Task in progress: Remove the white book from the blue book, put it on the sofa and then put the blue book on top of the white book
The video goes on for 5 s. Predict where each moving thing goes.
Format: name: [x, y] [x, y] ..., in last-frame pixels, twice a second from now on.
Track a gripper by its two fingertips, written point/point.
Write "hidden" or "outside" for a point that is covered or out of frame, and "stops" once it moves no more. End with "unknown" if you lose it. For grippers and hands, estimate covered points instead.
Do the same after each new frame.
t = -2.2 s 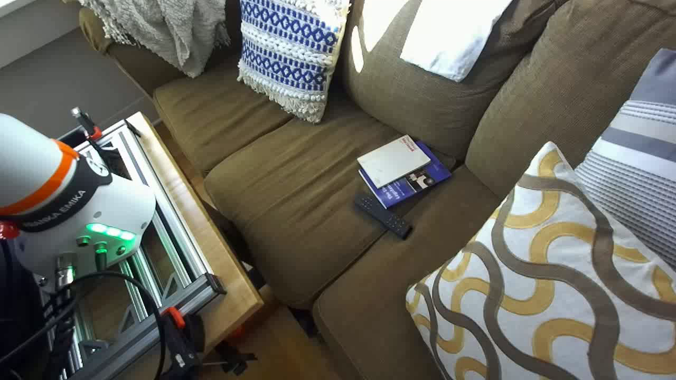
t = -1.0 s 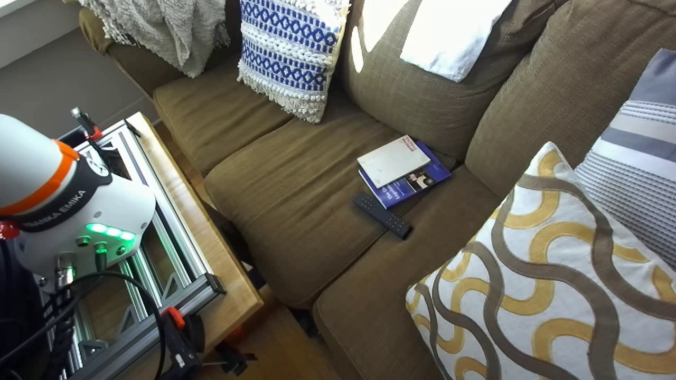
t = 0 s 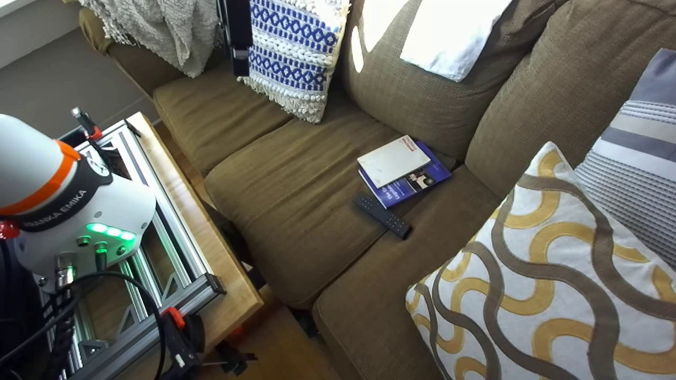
gripper: [243, 74]/[234, 57] [258, 122]/[250, 99] [261, 124]/[252, 100] [291, 137]/[282, 116] [341, 132]/[329, 111] [345, 133]/[333, 112] [350, 133]/[336, 113] [365, 143]/[349, 127] [371, 152]/[353, 140] [373, 161]/[354, 151] [378, 163]/[359, 155]

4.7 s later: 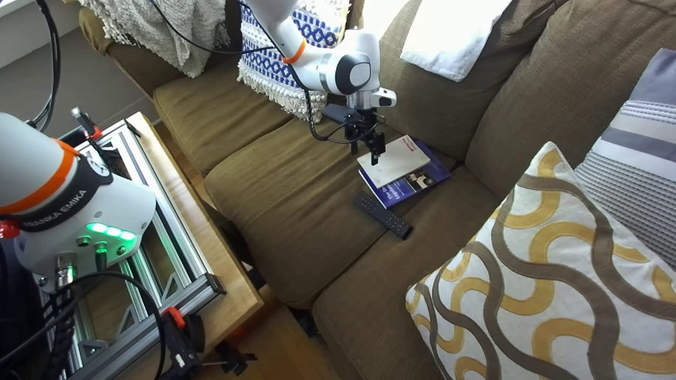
white book: [393, 160] [393, 161] [396, 161] [400, 159] [395, 152] [375, 140] [363, 137] stops
gripper: [374, 163]/[355, 153] [379, 164]/[361, 156] [376, 163]/[368, 160] [380, 160]/[378, 160] [374, 148]/[372, 147] [352, 130]/[351, 129] [344, 126]/[338, 124] [368, 132]/[349, 125] [381, 167]/[360, 152] [387, 192]/[368, 171] [387, 191]/[368, 170]

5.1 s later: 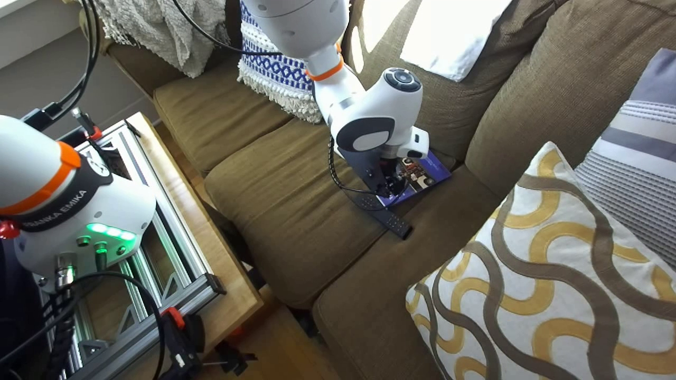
blue book: [405, 174] [405, 174] [405, 174] [405, 173] [405, 171] [405, 167] [407, 163] [406, 153] [401, 134] [383, 111] [351, 87]
gripper: [388, 193]/[369, 172] [396, 211]/[377, 187] [400, 208]/[384, 182] [397, 207]/[383, 181] [394, 201]/[389, 188] [392, 189]/[390, 186] [395, 177]/[392, 173] [390, 158]/[388, 155] [382, 143]/[379, 140] [366, 122]/[362, 119] [333, 105]/[330, 102]

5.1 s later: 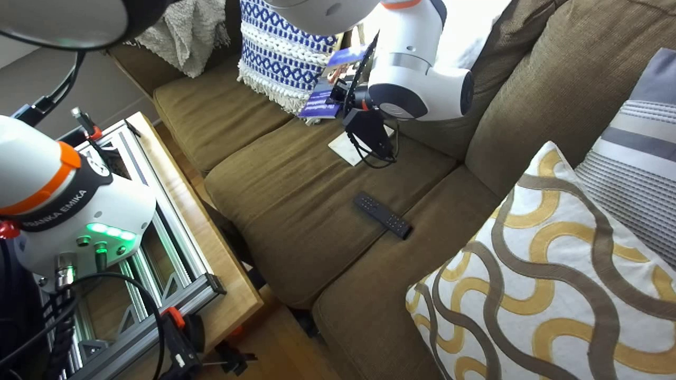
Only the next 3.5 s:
blue book: [345, 84] [353, 115] [358, 133] [359, 137] stops
gripper: [330, 106]/[327, 103] [335, 129]/[332, 126] [338, 140]/[336, 136] [344, 150]/[342, 146] [350, 163]/[344, 151] [362, 175]/[348, 151] [379, 169]/[362, 144] [398, 157]/[378, 130]

